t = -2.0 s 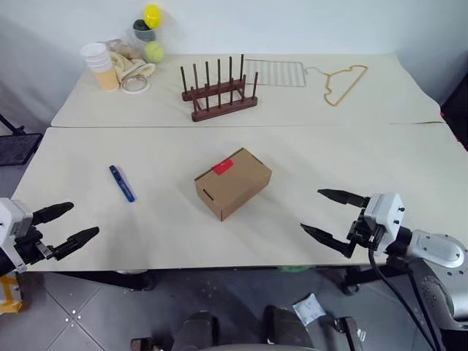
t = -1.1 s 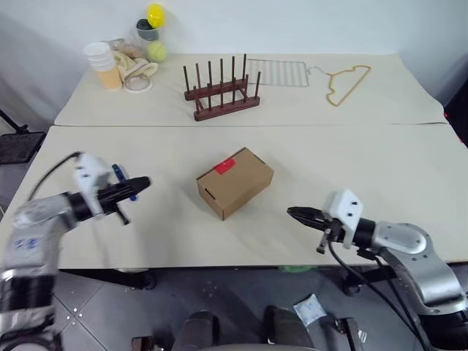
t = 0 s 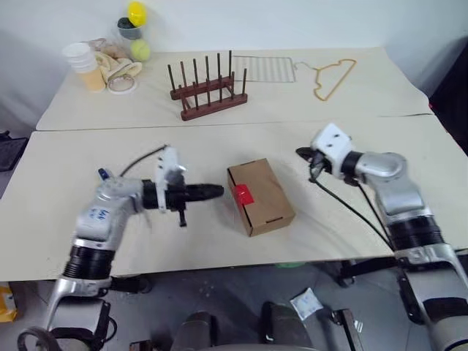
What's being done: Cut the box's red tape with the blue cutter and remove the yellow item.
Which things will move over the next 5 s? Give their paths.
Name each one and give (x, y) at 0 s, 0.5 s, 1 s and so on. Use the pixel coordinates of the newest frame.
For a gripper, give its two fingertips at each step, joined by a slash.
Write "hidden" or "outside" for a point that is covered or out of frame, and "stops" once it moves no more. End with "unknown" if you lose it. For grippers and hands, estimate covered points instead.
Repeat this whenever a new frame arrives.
cardboard box with red tape: (260, 197) (265, 197) (265, 205) (267, 202) (273, 196) (280, 196) (275, 192) (262, 192) (260, 190) (265, 192) (265, 192)
blue cutter: (111, 186) (120, 183) (122, 182) (123, 181) (123, 181) (126, 180) (120, 183) (118, 184) (115, 186) (122, 184) (123, 184)
left gripper: (223, 189)/(223, 192) (246, 150)/(246, 153) (244, 167)/(244, 170) (241, 172)/(241, 176) (250, 210)/(250, 214) (233, 173)/(233, 176) (252, 194)/(252, 197) (253, 212)/(253, 216) (197, 170)/(199, 177) (25, 212)/(65, 217) (64, 209)/(105, 207)
right gripper: (296, 150)/(296, 153) (294, 226)/(293, 229) (313, 241)/(313, 243) (293, 233)/(292, 236) (304, 190)/(303, 193) (321, 193)/(320, 196) (299, 190)/(299, 194) (282, 173)/(282, 176) (309, 161)/(304, 176) (291, 153)/(281, 198) (284, 162)/(278, 210)

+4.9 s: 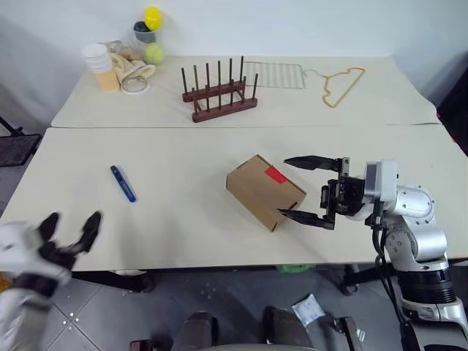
blue cutter: (123, 184) (122, 184) hidden hidden (123, 184) (181, 200) (224, 227) (252, 243) stops
left gripper: (57, 214)/(99, 212) (94, 190)/(128, 185) (105, 187)/(133, 181) (112, 189)/(129, 184) (119, 190)/(127, 188) (171, 203)/(173, 208) (216, 224)/(216, 232) (244, 238)/(242, 247) stops
right gripper: (284, 161)/(277, 210) (285, 165)/(282, 211) (284, 160)/(280, 207) (283, 154)/(276, 201) (285, 154)/(279, 200) (303, 170)/(297, 214) (297, 211)/(293, 239) (284, 239)/(284, 247) (275, 237)/(275, 241) (266, 235)/(266, 238) (264, 244)/(265, 247)

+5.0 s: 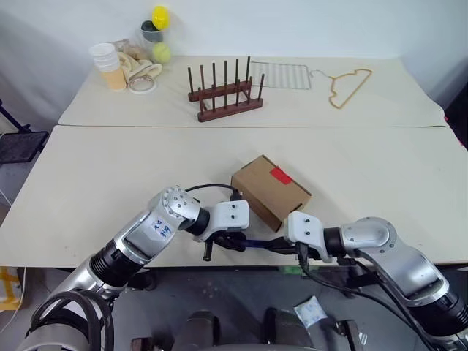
blue cutter: (255, 243) (255, 243) (255, 243) (255, 243) (255, 243) (255, 243) (255, 243) (255, 243) (257, 240) (263, 231) (268, 222)
left gripper: (246, 238)/(245, 248) (246, 238)/(245, 248) (246, 238)/(245, 248) (247, 238)/(245, 248) (247, 238)/(246, 248) (248, 238)/(246, 248) (248, 238)/(246, 248) (247, 238)/(246, 248) (250, 235)/(248, 244) (256, 227)/(254, 235) (262, 218)/(261, 227)
right gripper: (264, 244)/(265, 247) (273, 243)/(273, 246) (266, 244)/(267, 247) (267, 244)/(268, 247) (270, 242)/(270, 246) (258, 246)/(258, 250) (250, 247)/(251, 251) (256, 242)/(257, 246) (258, 237)/(259, 242) (260, 230)/(258, 237) (262, 223)/(258, 232)

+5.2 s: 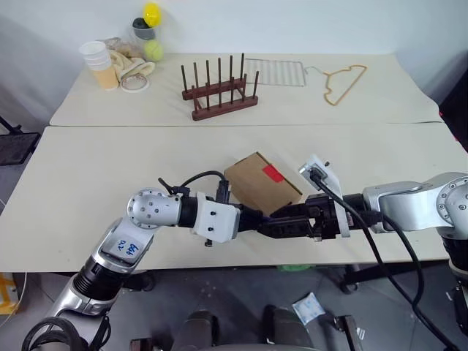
blue cutter: (271, 219) (273, 216) (279, 213) (301, 201) (323, 190) (324, 161) (287, 156) (287, 157) (283, 162) (284, 165) (286, 165)
left gripper: (264, 215)/(263, 223) (265, 213)/(264, 221) (261, 208)/(261, 215) (240, 190)/(240, 195) (219, 171)/(219, 175) (252, 170)/(252, 174) (263, 167)/(263, 171) (262, 170)/(262, 173) stops
right gripper: (263, 220)/(257, 230) (263, 218)/(260, 225) (271, 214)/(270, 220) (305, 204)/(301, 210) (339, 193)/(331, 200) (339, 163)/(330, 171) (297, 156)/(292, 163) (297, 156)/(290, 164) (293, 162)/(287, 169) (294, 165)/(288, 171) (296, 165)/(290, 171)

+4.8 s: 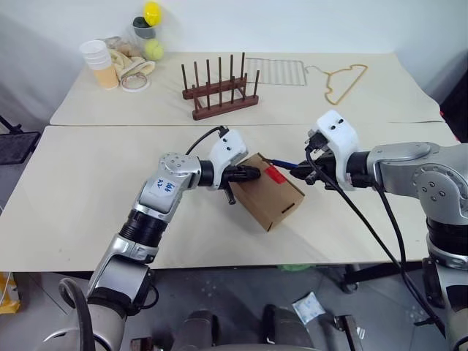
blue cutter: (285, 165) (287, 164) (288, 162) (286, 159) (285, 169) (290, 174) (298, 185) (310, 195) (336, 173) (361, 171) (366, 178)
left gripper: (260, 171)/(260, 175) (260, 171)/(260, 175) (260, 172)/(260, 175) (260, 172)/(260, 175) (260, 173)/(260, 176) (260, 174)/(260, 178) (262, 176)/(262, 180) (263, 177)/(263, 181) (260, 177)/(260, 181) (259, 176)/(259, 180) (239, 176)/(239, 179)
right gripper: (295, 165)/(290, 172) (296, 164)/(290, 171) (297, 162)/(291, 170) (295, 159)/(289, 166) (294, 169)/(288, 175) (299, 175)/(292, 181) (309, 188)/(303, 196) (323, 199)/(315, 208) (350, 179)/(341, 187) (372, 177)/(363, 183) (372, 179)/(357, 189)

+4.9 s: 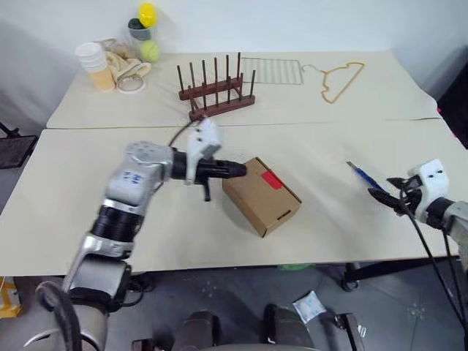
cardboard box with red tape: (261, 196) (265, 196) (259, 202) (261, 206) (267, 207) (268, 207) (267, 207) (267, 207) (267, 207) (269, 207) (273, 208)
left gripper: (246, 168)/(246, 172) (211, 205)/(211, 208) (227, 199)/(227, 202) (230, 194)/(230, 198) (227, 184)/(227, 187) (264, 193)/(264, 196) (271, 195)/(271, 199) stops
right gripper: (387, 179)/(368, 190) (314, 178)/(312, 183) (292, 195)/(291, 199) (294, 196)/(292, 201) (325, 181)/(318, 192) (310, 184)/(293, 195) (309, 187)/(289, 199) (305, 187)/(286, 198) (301, 185)/(282, 197) (303, 190)/(285, 201) (310, 193)/(293, 205)

